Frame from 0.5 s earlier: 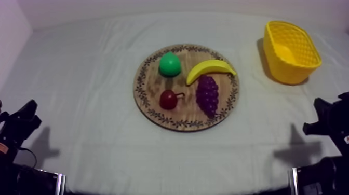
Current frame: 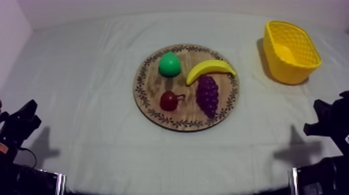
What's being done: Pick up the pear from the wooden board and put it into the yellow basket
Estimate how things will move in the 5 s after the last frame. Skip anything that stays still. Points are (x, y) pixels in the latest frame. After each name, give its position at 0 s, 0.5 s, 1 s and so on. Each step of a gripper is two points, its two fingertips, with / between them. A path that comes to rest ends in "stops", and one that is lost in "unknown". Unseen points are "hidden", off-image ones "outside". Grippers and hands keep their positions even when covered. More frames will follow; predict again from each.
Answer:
green pear: (170, 64) (170, 64) (170, 64) (170, 64) (170, 64) (170, 64) (171, 64) (175, 58) (192, 33) (249, 18) (292, 16)
robot's right gripper: (317, 103)/(317, 103) (309, 85)/(309, 85) (264, 36)/(264, 36) (204, 33)/(205, 33) (156, 42)/(178, 35) (155, 50)/(188, 40) (156, 68)/(184, 59) (163, 62)/(182, 55) (171, 29)/(195, 22) (231, 7)/(255, 5) (283, 13)/(303, 16)

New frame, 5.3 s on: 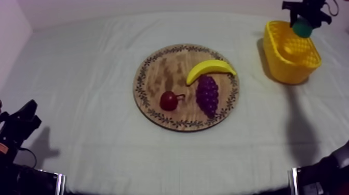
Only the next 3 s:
green pear: (303, 27) (293, 59) (291, 58) (290, 57) stops
robot's right gripper: (287, 26)/(307, 29) (280, 47)/(304, 50) (282, 29)/(309, 33) (298, 17)/(317, 22) (318, 54)/(320, 54) (311, 100)/(311, 100) (314, 100)/(314, 100)

